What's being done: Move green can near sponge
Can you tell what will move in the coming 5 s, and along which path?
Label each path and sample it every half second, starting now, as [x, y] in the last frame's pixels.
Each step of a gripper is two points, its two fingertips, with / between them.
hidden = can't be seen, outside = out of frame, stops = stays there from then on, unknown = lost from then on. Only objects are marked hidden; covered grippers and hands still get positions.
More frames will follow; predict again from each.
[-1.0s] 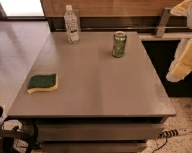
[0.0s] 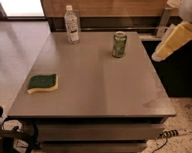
green can: [119, 44] [119, 44] [119, 44] [119, 44] [119, 44] [119, 44] [119, 44] [119, 44] [117, 45] [116, 45] [115, 41]
robot gripper: [154, 58]/[168, 2] [140, 50]/[160, 4] [126, 43]/[151, 5] [124, 42]/[149, 7] [121, 42]/[146, 13] [117, 44]/[141, 20] [113, 46]/[133, 28] [110, 45]/[125, 33] [111, 43]/[119, 35] [110, 43]/[119, 35] [109, 39]/[118, 30]

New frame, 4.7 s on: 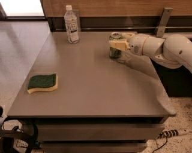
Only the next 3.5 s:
green can: [116, 45] [115, 39] [112, 37] [106, 42] [93, 58] [82, 71] [74, 77] [72, 78]
robot gripper: [110, 43]/[118, 35] [109, 37]/[118, 28] [106, 34]/[116, 25] [99, 40]/[109, 29] [85, 58]/[96, 44] [73, 73]/[84, 57] [65, 79]/[76, 62] [63, 80]/[73, 64]

